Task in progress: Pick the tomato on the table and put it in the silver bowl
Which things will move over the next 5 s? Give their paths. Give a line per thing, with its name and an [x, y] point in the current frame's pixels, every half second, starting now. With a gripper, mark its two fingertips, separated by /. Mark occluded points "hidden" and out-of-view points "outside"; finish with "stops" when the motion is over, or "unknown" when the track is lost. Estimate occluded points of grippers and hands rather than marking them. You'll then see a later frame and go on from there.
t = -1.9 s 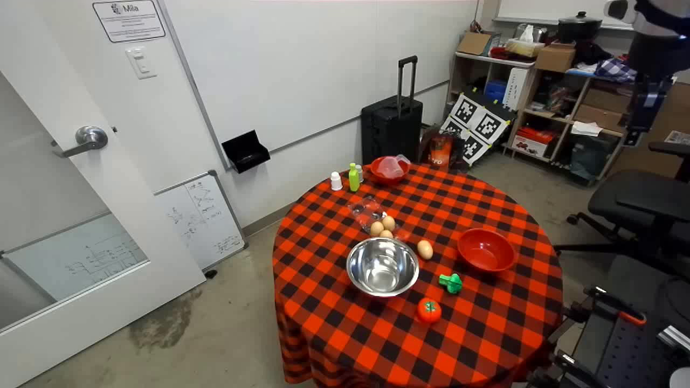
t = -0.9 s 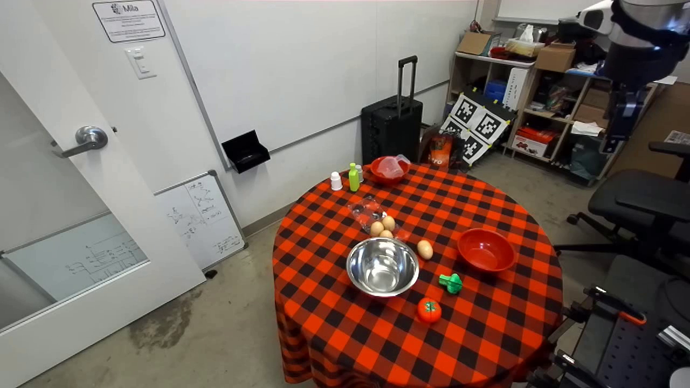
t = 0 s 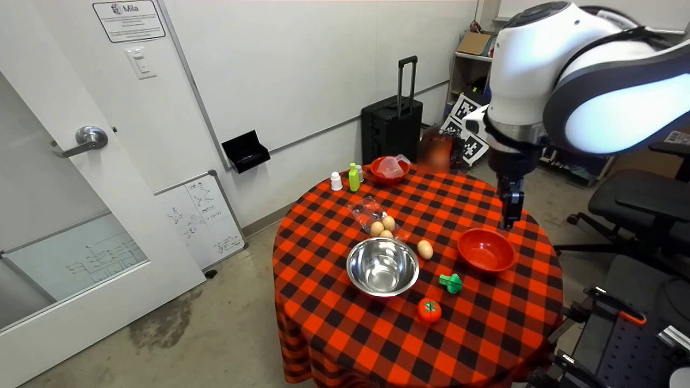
gripper: [501, 193]/[505, 224] [471, 227]/[480, 259] [450, 241]/[460, 272] [435, 255]/[443, 286] [431, 268]/[436, 299] [434, 274]/[439, 305] [433, 284]/[438, 315] [430, 290]/[435, 321] [428, 292]/[432, 323] [429, 296]/[432, 318] [429, 295]/[432, 317]

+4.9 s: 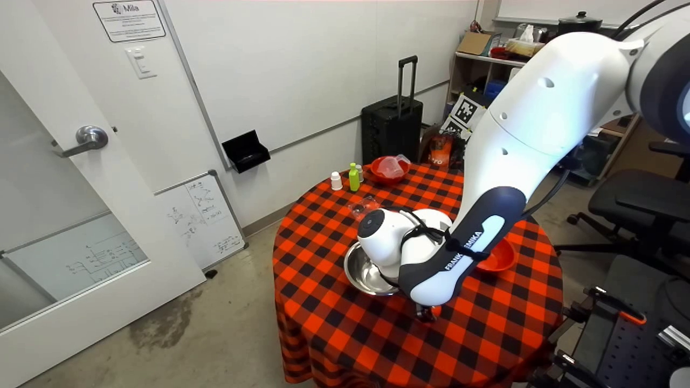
red tomato: [429, 309] [431, 291] [433, 273] [418, 254] [402, 247] [389, 247] [381, 254] [379, 265] [378, 271] [374, 268] [373, 268]
gripper: [429, 296]/[432, 317] [438, 285]/[440, 306] [438, 262]/[440, 283] [417, 240]/[419, 261] [401, 235]/[403, 255] [390, 235]/[393, 254] [383, 242]/[386, 260] [382, 255]/[384, 273] [381, 261]/[384, 279] [380, 254]/[384, 280] [380, 251]/[383, 276]

